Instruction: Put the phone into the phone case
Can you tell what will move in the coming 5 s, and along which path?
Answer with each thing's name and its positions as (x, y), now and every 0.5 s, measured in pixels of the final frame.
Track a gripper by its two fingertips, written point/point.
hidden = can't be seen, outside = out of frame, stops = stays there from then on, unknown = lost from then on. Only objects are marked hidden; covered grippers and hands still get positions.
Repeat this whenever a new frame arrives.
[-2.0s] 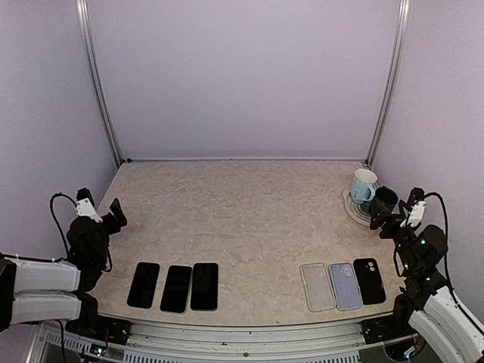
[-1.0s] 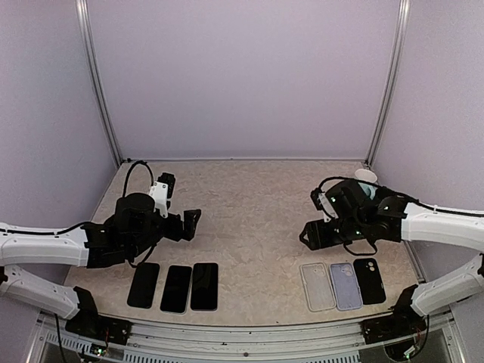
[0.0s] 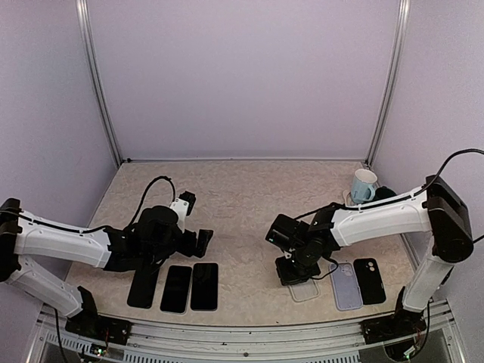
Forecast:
clear phone case: (300, 278) (280, 240) (278, 235) stops
large black phone: (204, 287) (204, 287) (204, 287) (204, 287) (204, 287) (205, 286) (208, 286) (214, 285) (234, 278) (237, 277) (238, 277)
robot's left gripper: (183, 221)/(212, 233) (181, 225)/(208, 235) (187, 271)/(200, 276) (185, 289)/(193, 293) (185, 292)/(191, 296) (196, 290)/(212, 296) (188, 296)/(205, 303) (199, 296)/(215, 306) (242, 294)/(256, 307) (202, 265)/(215, 272) (206, 292)/(216, 301)
robot's right gripper: (288, 281)/(288, 281) (269, 240)/(269, 240) (253, 240)/(262, 238) (249, 260)/(258, 256) (251, 258)/(260, 254) (255, 261)/(264, 257) (256, 260)/(265, 256) (257, 259)/(267, 254) (267, 246)/(279, 241) (264, 248)/(276, 244) (256, 264)/(260, 263)

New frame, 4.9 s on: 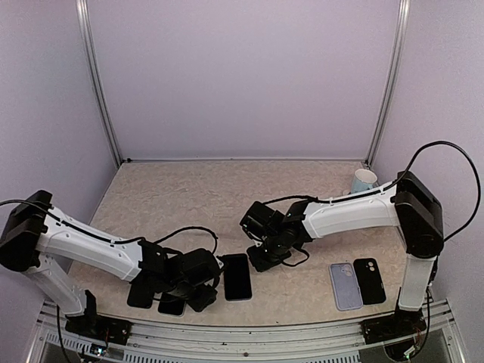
large black phone: (237, 277) (243, 279) (252, 275) (252, 275) (252, 275) (252, 275) (252, 275) (248, 272) (248, 246) (265, 221) (277, 222)
robot's left gripper: (204, 291)/(214, 300) (229, 288)/(238, 299) (226, 266)/(237, 277) (166, 201)/(197, 208) (153, 201)/(185, 203) (154, 205)/(185, 207) (154, 206)/(186, 208) (153, 208)/(185, 211) (154, 210)/(185, 214) (160, 210)/(192, 213) (163, 210)/(194, 214)
robot's right gripper: (257, 265)/(261, 263) (254, 257)/(257, 256) (260, 241)/(271, 237) (244, 260)/(268, 243) (236, 280)/(259, 261) (239, 289)/(261, 268) (243, 284)/(261, 266) (243, 282)/(259, 267) (236, 260)/(253, 247) (263, 216)/(284, 211) (267, 227)/(288, 223)

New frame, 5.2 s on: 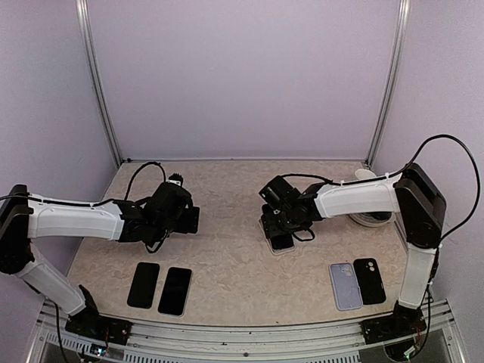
large black phone: (278, 227) (276, 230) (276, 233) (277, 234) (277, 237) (276, 237) (274, 238) (271, 239) (269, 236) (268, 233) (269, 231)
robot's left gripper: (163, 209)/(194, 214) (164, 210)/(194, 215) (163, 210)/(194, 215) (163, 211)/(194, 216) (163, 211)/(194, 216) (163, 211)/(194, 216) (163, 211)/(194, 216) (178, 211)/(208, 216) (225, 215)/(250, 215) (247, 224)/(263, 218) (253, 223)/(262, 219)
robot's right gripper: (267, 229)/(287, 224) (265, 232)/(285, 226) (265, 236)/(286, 230) (265, 237)/(286, 232) (265, 244)/(294, 237) (264, 249)/(289, 242) (265, 249)/(286, 242) (263, 250)/(284, 243) (260, 248)/(280, 242) (259, 243)/(278, 236) (259, 243)/(278, 236)

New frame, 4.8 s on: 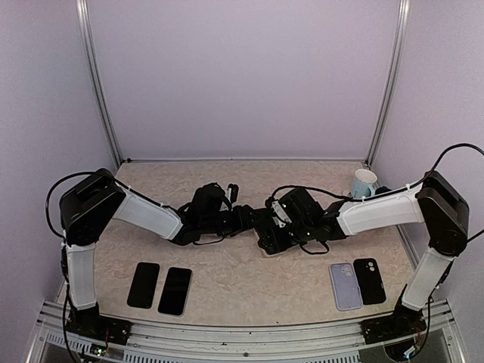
clear phone case: (268, 234) (269, 232) (269, 232) (258, 243) (250, 254) (247, 260) (247, 256) (248, 256) (248, 258) (250, 261) (252, 262)
large black phone: (268, 232) (269, 231) (269, 231) (258, 243) (250, 255) (247, 260) (247, 257) (248, 257) (248, 258) (250, 262) (252, 263)
robot's left gripper: (251, 223)/(263, 218) (260, 219)/(263, 218) (260, 219)/(263, 219) (251, 226)/(255, 229) (250, 249)/(252, 255) (245, 252)/(247, 258) (243, 248)/(246, 253) (245, 244)/(249, 254) (240, 243)/(248, 261) (237, 239)/(244, 260) (241, 247)/(245, 259)
robot's right gripper: (260, 243)/(279, 236) (260, 243)/(279, 236) (260, 246)/(284, 235) (280, 238)/(295, 216) (279, 248)/(283, 220) (261, 251)/(263, 227) (256, 253)/(255, 241) (257, 250)/(256, 245) (257, 251)/(257, 248) (260, 254)/(259, 252) (261, 254)/(260, 252)

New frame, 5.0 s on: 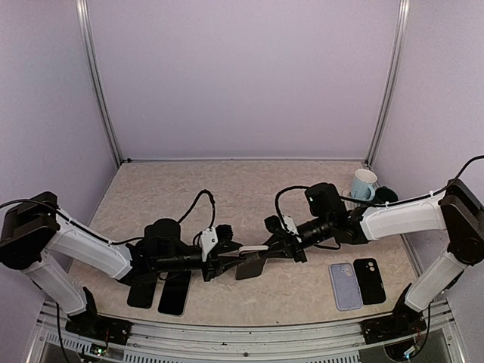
clear phone case: (252, 262) (254, 260) (256, 260) (256, 259) (267, 233) (275, 226) (274, 225) (275, 229) stops
large black phone: (252, 263) (254, 261) (256, 261) (256, 260) (267, 235) (275, 227) (274, 227) (275, 230) stops
robot's left gripper: (241, 247)/(245, 259) (247, 249)/(249, 254) (248, 248)/(250, 254) (246, 243)/(251, 257) (242, 235)/(247, 254) (251, 240)/(252, 242) (255, 232)/(262, 249) (256, 210)/(269, 247) (272, 219)/(273, 222) (254, 229)/(263, 256) (255, 233)/(262, 251)
robot's right gripper: (261, 254)/(260, 252) (262, 256)/(260, 247) (258, 264)/(256, 249) (258, 259)/(257, 257) (271, 235)/(270, 231) (279, 231)/(278, 227) (279, 229)/(278, 226) (276, 233)/(275, 229) stops

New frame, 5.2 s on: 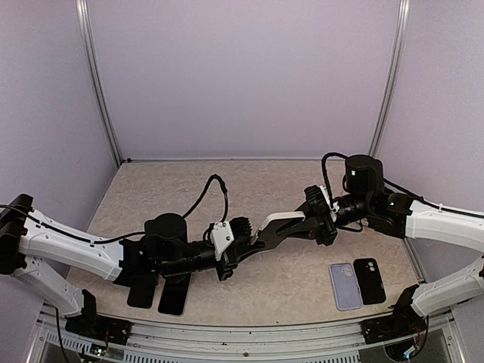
clear phone case: (275, 231) (276, 224) (271, 202) (278, 206) (276, 204) (268, 194) (261, 188) (258, 190) (255, 193) stops
large black phone: (275, 231) (276, 225) (271, 203) (278, 206) (276, 204) (268, 194) (261, 188) (258, 190) (255, 194) stops
robot's left gripper: (262, 242)/(263, 245) (265, 238)/(266, 242) (252, 212)/(268, 240) (205, 194)/(235, 208) (198, 201)/(227, 215) (211, 204)/(238, 220) (239, 204)/(256, 228) (251, 211)/(252, 213) (257, 211)/(258, 214) stops
robot's right gripper: (277, 233)/(276, 230) (277, 233)/(272, 215) (269, 212)/(269, 209) (283, 201)/(284, 201) (292, 214)/(294, 215) (290, 209)/(290, 209) (264, 188)/(263, 186) (261, 192)/(260, 190) (262, 201)/(257, 191) (270, 221)/(267, 214) (270, 218)/(269, 216)

